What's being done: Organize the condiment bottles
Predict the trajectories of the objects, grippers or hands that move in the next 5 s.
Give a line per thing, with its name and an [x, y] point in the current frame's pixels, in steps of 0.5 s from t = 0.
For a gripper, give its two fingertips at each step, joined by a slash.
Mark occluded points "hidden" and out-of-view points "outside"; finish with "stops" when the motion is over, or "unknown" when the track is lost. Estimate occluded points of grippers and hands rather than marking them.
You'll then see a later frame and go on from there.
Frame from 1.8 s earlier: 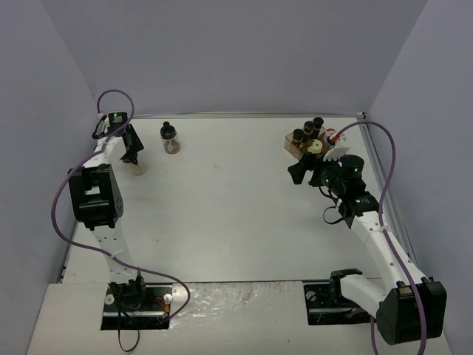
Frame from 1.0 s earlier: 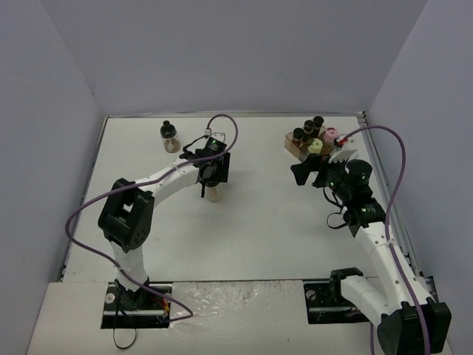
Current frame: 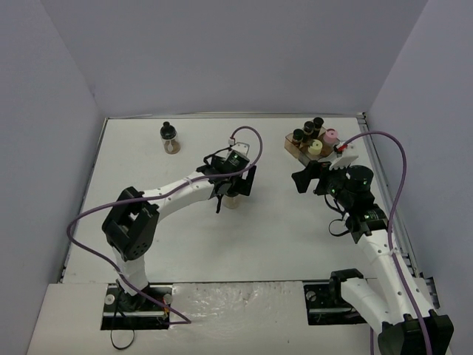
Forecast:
black-capped bottle of pale powder: [231, 192] [231, 192] [231, 192] [231, 191] [231, 190] [231, 190] [246, 184] hidden [345, 155] stops
robot's left gripper: [223, 180]/[246, 187] [212, 156]/[239, 160] [138, 159]/[168, 156] [131, 173]/[160, 171] stops
robot's right gripper: [292, 175]/[315, 172] [282, 169]/[304, 164] [238, 189]/[257, 178] [229, 188]/[249, 176] [226, 186]/[244, 173] [220, 195]/[234, 181] [226, 192]/[237, 182] [299, 148]/[315, 147] [337, 144]/[352, 149] [337, 146]/[351, 151] [340, 148]/[353, 153]

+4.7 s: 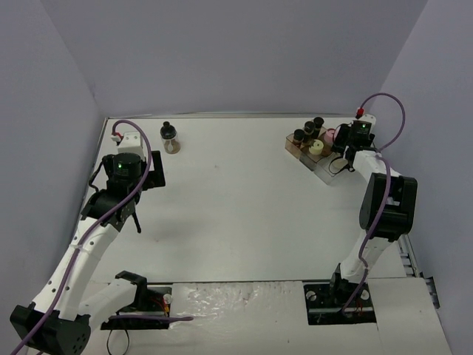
black-capped bottle of brown spice: [170, 138] [170, 138] [170, 138] [170, 138] [170, 138] [178, 143] [248, 189] [248, 189] [248, 189] [248, 189] [264, 180]
robot's left gripper: [129, 173]/[158, 171] [130, 174]/[159, 172] [147, 163]/[174, 162] [157, 145]/[180, 143] [164, 137]/[181, 135] [177, 143]/[190, 143] [241, 179]/[253, 186] [239, 183]/[259, 195] [168, 147]/[197, 151] [135, 168]/[164, 167] [133, 167]/[162, 167]
robot's right gripper: [338, 147]/[352, 151] [339, 147]/[353, 152] [344, 126]/[369, 135] [337, 125]/[362, 132] [329, 131]/[353, 137] [323, 135]/[346, 140] [295, 156]/[318, 156] [296, 162]/[319, 161] [254, 185]/[274, 174] [235, 194]/[254, 182] [246, 187]/[258, 180]

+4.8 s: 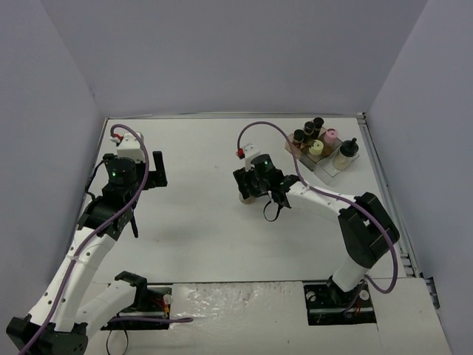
black-capped bottle of brown spice: [248, 188] [296, 166] [326, 157] [335, 155] [335, 160] [336, 162] [336, 163] [333, 163] stops
robot's right gripper: [241, 188]/[253, 181] [292, 161]/[307, 160] [334, 154]/[349, 158] [331, 147]/[346, 151] [332, 149]/[346, 152] [332, 149]/[347, 152] [334, 142]/[349, 145] [330, 152]/[344, 155] [325, 157]/[339, 160] [328, 145]/[352, 151] [344, 141]/[375, 146]

